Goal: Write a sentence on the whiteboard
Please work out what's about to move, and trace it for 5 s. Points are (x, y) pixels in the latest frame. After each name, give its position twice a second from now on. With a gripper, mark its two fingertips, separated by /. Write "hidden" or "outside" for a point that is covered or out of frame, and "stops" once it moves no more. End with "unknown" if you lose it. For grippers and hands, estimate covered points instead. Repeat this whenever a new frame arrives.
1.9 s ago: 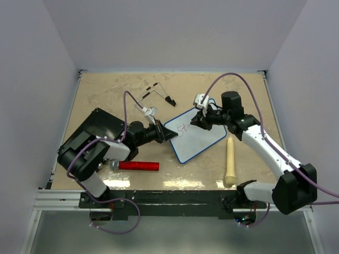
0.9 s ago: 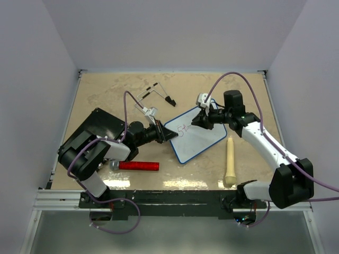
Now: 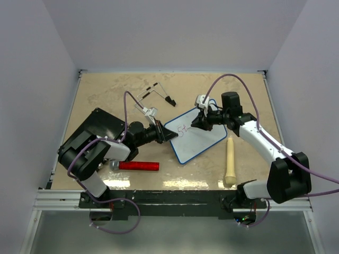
marker pen: (195, 124) (195, 123) (196, 120) (195, 119) (196, 121) (197, 124) (198, 119) stops
robot's right gripper: (192, 124)/(192, 123) (192, 124)/(192, 122) (194, 119)/(194, 118) (191, 119)/(192, 117) (191, 123)/(191, 122) (193, 125)/(193, 123) (195, 118)/(195, 116) (194, 119)/(195, 117) (196, 126)/(197, 124) (194, 119)/(195, 118) (194, 118)/(194, 116)

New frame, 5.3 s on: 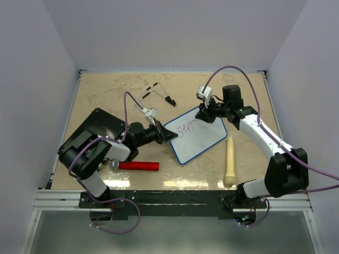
marker pen: (199, 116) (199, 118) (198, 120) (202, 118) (208, 115) (207, 117) stops
robot's right gripper: (196, 116)/(197, 114) (197, 118)/(198, 116) (194, 121)/(195, 119) (202, 114)/(203, 112) (205, 115)/(206, 113) (204, 116)/(205, 114) (205, 117)/(205, 115) (205, 117)/(206, 115) (205, 117)/(206, 115) (204, 117)/(205, 116) (200, 119)/(200, 117)

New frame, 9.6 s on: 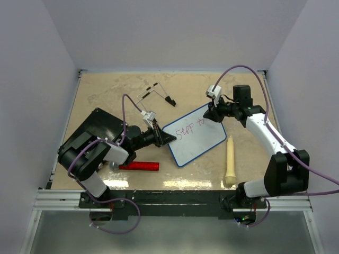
marker pen: (207, 115) (209, 116) (210, 116) (212, 116) (213, 112) (213, 115) (214, 117) (216, 112) (217, 111) (219, 113) (219, 113)
robot's right gripper: (204, 115)/(205, 114) (208, 113)/(209, 112) (208, 115)/(209, 114) (209, 117)/(209, 116) (209, 112)/(210, 111) (210, 114)/(211, 113) (211, 118)/(212, 116) (212, 108)/(213, 106) (214, 111)/(215, 110) (218, 112)/(219, 111) (217, 113)/(218, 111)

